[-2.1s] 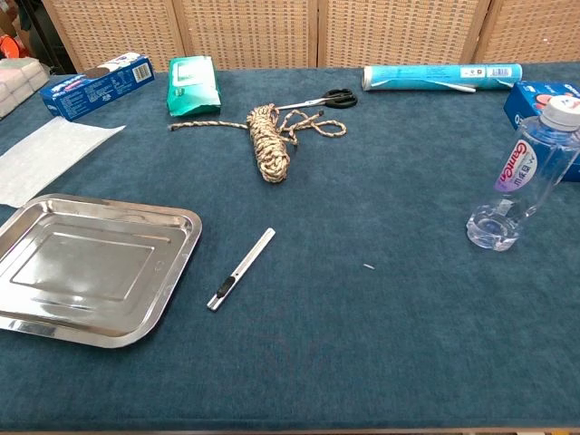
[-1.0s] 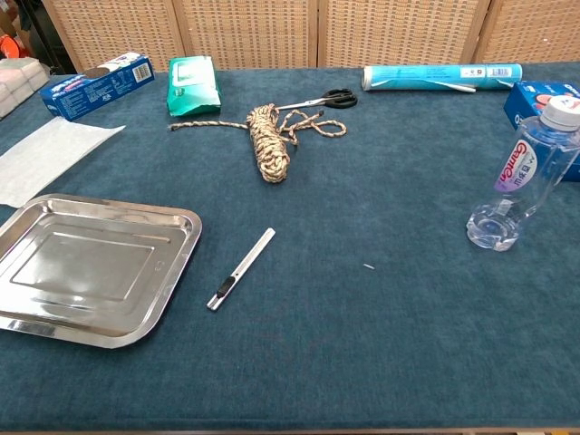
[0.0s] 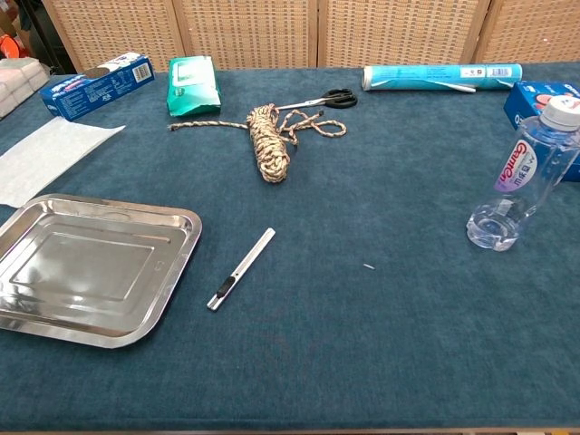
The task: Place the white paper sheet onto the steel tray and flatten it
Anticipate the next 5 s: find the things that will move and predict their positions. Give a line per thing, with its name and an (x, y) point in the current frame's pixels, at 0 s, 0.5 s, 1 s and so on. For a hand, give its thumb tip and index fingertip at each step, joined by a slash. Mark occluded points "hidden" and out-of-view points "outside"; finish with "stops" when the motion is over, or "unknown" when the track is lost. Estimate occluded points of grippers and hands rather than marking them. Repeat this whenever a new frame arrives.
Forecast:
white paper sheet: (43, 157) (43, 157) (43, 157) (43, 157) (43, 157) (43, 157) (43, 158) (41, 162) (60, 150) (89, 93) (107, 147)
five-fingered robot hand: outside outside outside outside (0, 201)/(3, 176) (0, 199)/(0, 179) (0, 198)/(3, 185) outside outside (15, 97)/(15, 82) (29, 98)/(41, 86)

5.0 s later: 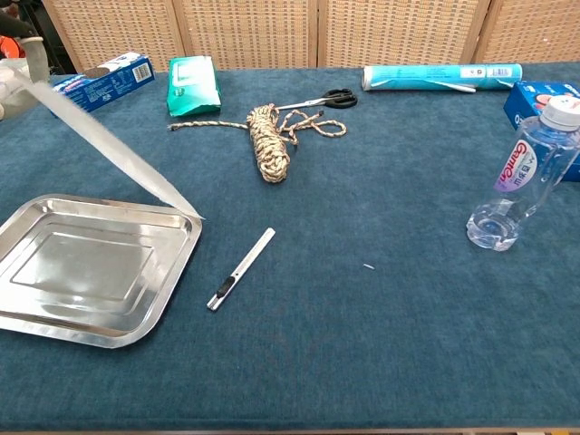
white paper sheet: (107, 147) (101, 177) (81, 237) (60, 263) (56, 254) (65, 257) (58, 265) (44, 258) (47, 257) (54, 248) (85, 259)
five-fingered robot hand: (29, 98)/(41, 86) (20, 126)/(31, 115) (3, 178)/(7, 166) (0, 210)/(0, 198) (0, 210)/(0, 199) (0, 225)/(0, 215) (0, 231)/(0, 220) (0, 222)/(0, 205) (0, 212)/(0, 178) (0, 184)/(0, 128) (0, 200)/(5, 139)

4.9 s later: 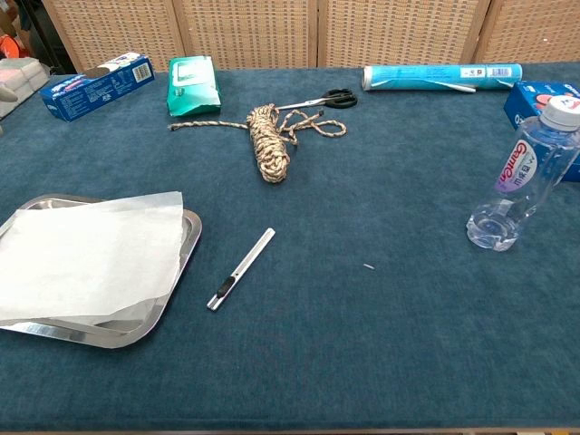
white paper sheet: (83, 259) (91, 260) (92, 260) (92, 260) (92, 260) (92, 260) (92, 263) stops
five-fingered robot hand: (0, 195)/(0, 132) (0, 221)/(23, 166) (12, 249)/(70, 193) (47, 258)/(116, 201) (68, 274)/(140, 216) (92, 292)/(159, 232) (101, 308)/(167, 247) (98, 318)/(169, 256) (99, 260)/(168, 198) (17, 295)/(132, 221) (0, 344)/(95, 275)

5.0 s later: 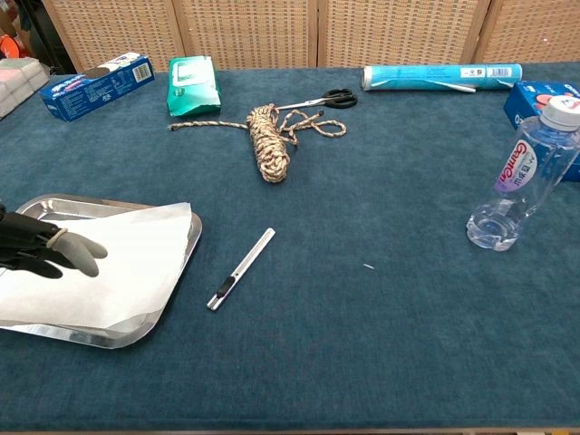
white paper sheet: (93, 266) (93, 266) (90, 267) (78, 270) stops
five-fingered robot hand: (0, 344)/(95, 275) (0, 366)/(59, 306) (0, 382)/(37, 326) (0, 385)/(16, 326) (0, 362)/(19, 297) (0, 343)/(26, 275) (0, 258)/(44, 179) (28, 278)/(92, 200) (54, 280)/(121, 201) (64, 303)/(135, 221) (70, 312)/(140, 231)

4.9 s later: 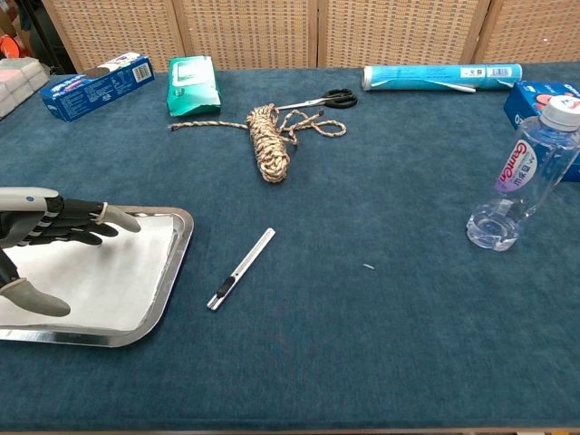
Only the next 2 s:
five-fingered robot hand: (69, 311)/(140, 230) (72, 314)/(142, 234) (72, 316)/(145, 234) (57, 250)/(125, 169) outside

